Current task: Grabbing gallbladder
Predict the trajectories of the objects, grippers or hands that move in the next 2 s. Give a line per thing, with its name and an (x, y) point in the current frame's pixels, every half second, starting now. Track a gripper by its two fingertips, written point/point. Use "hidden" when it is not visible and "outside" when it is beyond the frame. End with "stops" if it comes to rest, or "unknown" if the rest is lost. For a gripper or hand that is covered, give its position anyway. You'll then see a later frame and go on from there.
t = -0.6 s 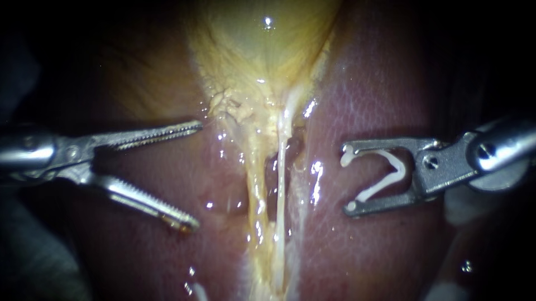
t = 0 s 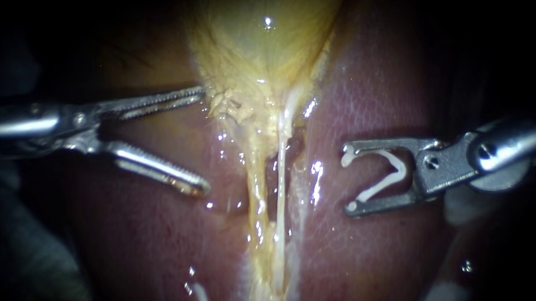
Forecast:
left gripper: (204, 91)/(208, 190) (229, 81)/(235, 149) (238, 78)/(247, 132) (240, 90)/(245, 117) (243, 96)/(242, 107)

